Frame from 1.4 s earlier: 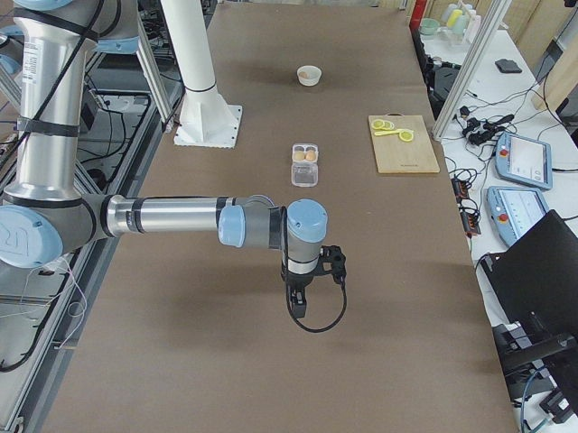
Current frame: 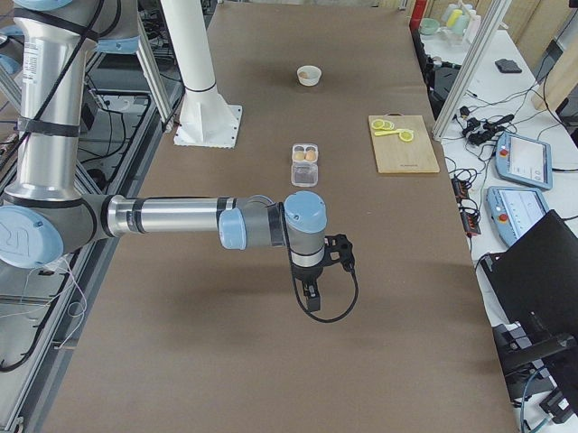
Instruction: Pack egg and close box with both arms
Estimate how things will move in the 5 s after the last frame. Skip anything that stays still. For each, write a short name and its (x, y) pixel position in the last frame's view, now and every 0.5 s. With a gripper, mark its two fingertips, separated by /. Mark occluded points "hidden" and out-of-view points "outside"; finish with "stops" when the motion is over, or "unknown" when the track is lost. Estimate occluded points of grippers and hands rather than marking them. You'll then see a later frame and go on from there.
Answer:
robot's left gripper: outside outside (348, 6)/(336, 10) (340, 40)/(326, 44) (324, 59)/(312, 61) (314, 70)/(302, 71) (312, 72)/(301, 74) (309, 75)/(298, 76) stops
robot's right gripper: (304, 278)/(311, 308) (314, 265)/(320, 295) (317, 248)/(321, 278) (317, 239)/(321, 268) stops

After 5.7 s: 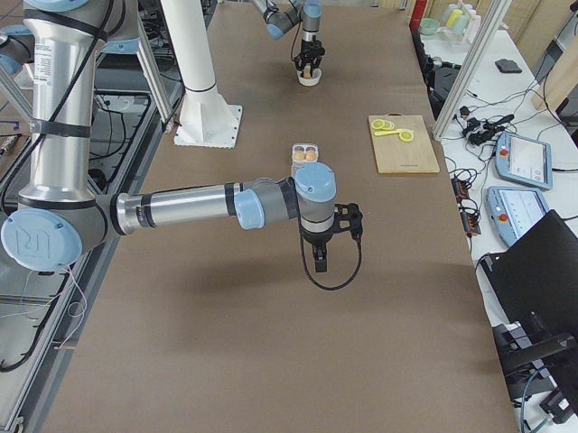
brown egg: (306, 75) (309, 77) (312, 78) (313, 84) (306, 100) (300, 116) (295, 129) (295, 134) (295, 139) (297, 142) (300, 142)
robot's left gripper: (308, 78)/(300, 78) (308, 76)/(299, 76) (314, 75)/(306, 75) (315, 89)/(306, 88) (305, 113)/(296, 111) (297, 128)/(288, 126) (302, 131)/(292, 130) (306, 135)/(296, 134) (300, 142)/(290, 142) (303, 142)/(293, 143) (306, 142)/(296, 143)
robot's right gripper: (317, 239)/(321, 268) (317, 239)/(321, 268) (318, 239)/(321, 267) (318, 238)/(321, 267) (318, 237)/(321, 266) (321, 234)/(324, 263) (322, 233)/(325, 261) (324, 230)/(327, 259) (322, 223)/(323, 251) (325, 212)/(326, 240) (326, 208)/(326, 236)

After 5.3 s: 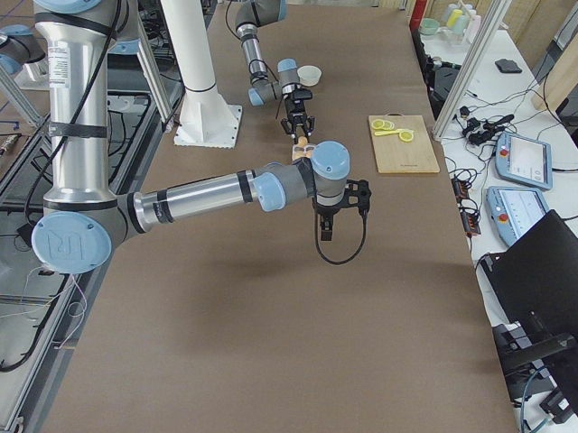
robot's left gripper: (307, 143)/(297, 144) (307, 144)/(297, 145) (305, 145)/(296, 146) (305, 145)/(295, 147) (308, 142)/(290, 145) (315, 137)/(297, 140) (319, 134)/(314, 135) (303, 127)/(303, 127) (294, 137)/(294, 137) (297, 138)/(297, 138) (305, 135)/(305, 135)
robot's right gripper: (325, 208)/(326, 236) (325, 208)/(325, 235) (325, 207)/(325, 235) (325, 207)/(325, 235) (325, 206)/(326, 234) (325, 206)/(326, 234) (326, 203)/(328, 230) (326, 204)/(327, 231) (323, 200)/(324, 228) (322, 197)/(323, 225) (321, 194)/(321, 221)

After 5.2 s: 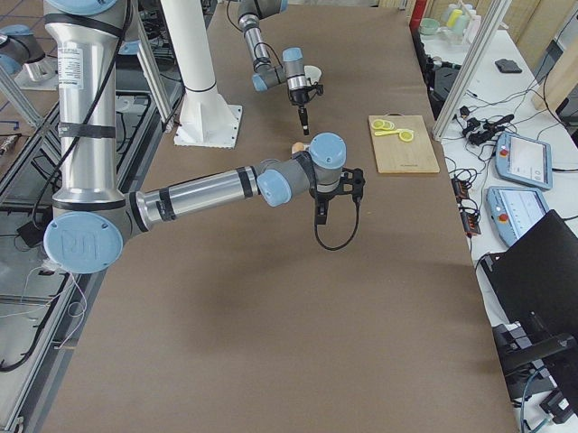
robot's right gripper: (321, 193)/(320, 219) (319, 190)/(317, 216) (317, 183)/(313, 208) (314, 179)/(311, 204) (312, 177)/(309, 202) (316, 182)/(313, 205) (318, 173)/(315, 194) (315, 171)/(313, 189) (311, 171)/(308, 189) (309, 175)/(307, 188) (308, 181)/(307, 191)

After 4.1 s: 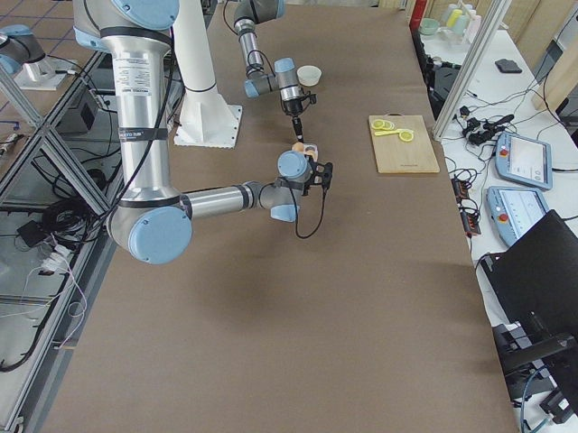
robot's right gripper: (311, 171)/(308, 188) (309, 176)/(307, 189) (308, 182)/(307, 192) (307, 184)/(306, 190) (306, 184)/(305, 190) (305, 184)/(304, 190) (305, 184)/(304, 188) (305, 184)/(304, 187) (304, 181)/(304, 183) (304, 174)/(304, 175) (304, 168)/(304, 169)

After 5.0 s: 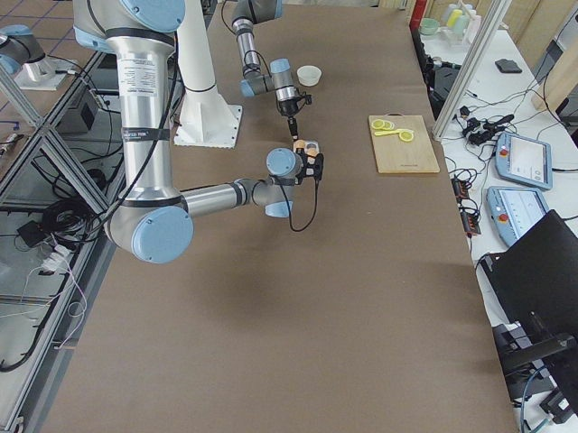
robot's right gripper: (304, 168)/(304, 169) (304, 163)/(304, 165) (304, 152)/(304, 154) (306, 144)/(305, 145) (308, 139)/(308, 141) (311, 133)/(311, 135) (310, 130)/(310, 133) (308, 129)/(307, 133) (305, 127)/(304, 130) (306, 115)/(306, 119) (310, 97)/(306, 116)

